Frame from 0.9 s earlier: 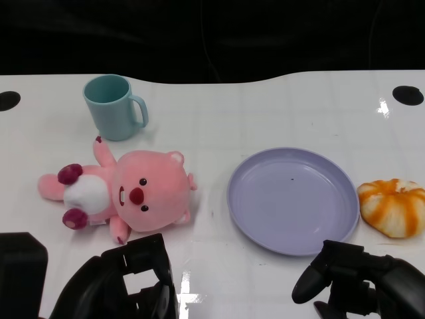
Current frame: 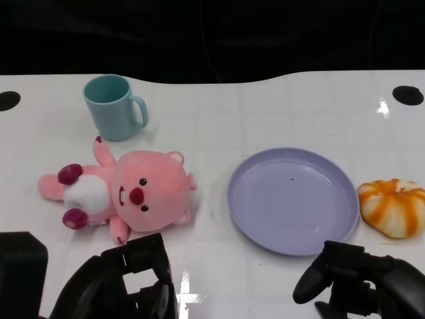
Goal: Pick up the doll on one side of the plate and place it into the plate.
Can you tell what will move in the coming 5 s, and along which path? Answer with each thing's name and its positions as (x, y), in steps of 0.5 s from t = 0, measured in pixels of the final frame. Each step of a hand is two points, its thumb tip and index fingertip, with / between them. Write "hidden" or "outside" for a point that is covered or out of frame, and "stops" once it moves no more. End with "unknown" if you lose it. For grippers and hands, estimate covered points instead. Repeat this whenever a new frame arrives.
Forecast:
pink plush doll: (124, 191) (124, 191) (124, 191) (124, 191) (124, 191) (124, 191) (124, 191) (124, 189) (128, 189) (132, 193) (138, 194)
left robot hand: (165, 287)/(170, 280) (161, 275)/(167, 271) (155, 250)/(172, 221) (151, 244)/(147, 164) (135, 234)/(136, 135) (120, 224)/(127, 130) (110, 221)/(120, 146) (106, 218)/(116, 159) (109, 216)/(117, 169) (114, 219)/(121, 173) (121, 221)/(122, 173)
right robot hand: (316, 303)/(297, 300) (316, 302)/(297, 299) (313, 302)/(294, 299) (309, 303)/(291, 300) (309, 300)/(290, 298) (309, 300)/(291, 297) (309, 303)/(290, 300) (309, 305)/(290, 301) stops

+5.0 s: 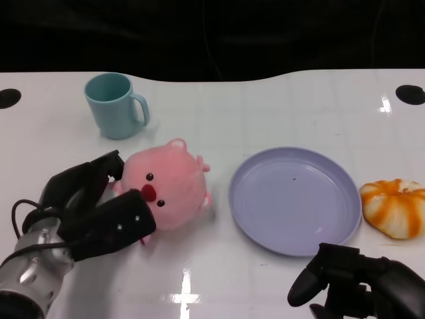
pink plush doll: (138, 194) (176, 173) (243, 167) (286, 168) (284, 189) (283, 194) stops
left robot hand: (121, 221)/(122, 173) (158, 201)/(163, 143) (224, 195)/(231, 137) (265, 195)/(271, 141) (272, 200)/(288, 139) (275, 205)/(295, 125) (265, 212)/(278, 131) (237, 218)/(253, 164) (190, 238)/(217, 234) (174, 290)/(178, 286) (172, 294)/(173, 289)
right robot hand: (311, 306)/(292, 303) (309, 306)/(290, 304) (301, 308)/(283, 306) (297, 310)/(278, 308) (297, 309)/(277, 307) (301, 306)/(282, 303) (304, 304)/(286, 301) (305, 304)/(287, 300) (302, 305)/(284, 302) (305, 306)/(286, 303) (309, 308)/(291, 304)

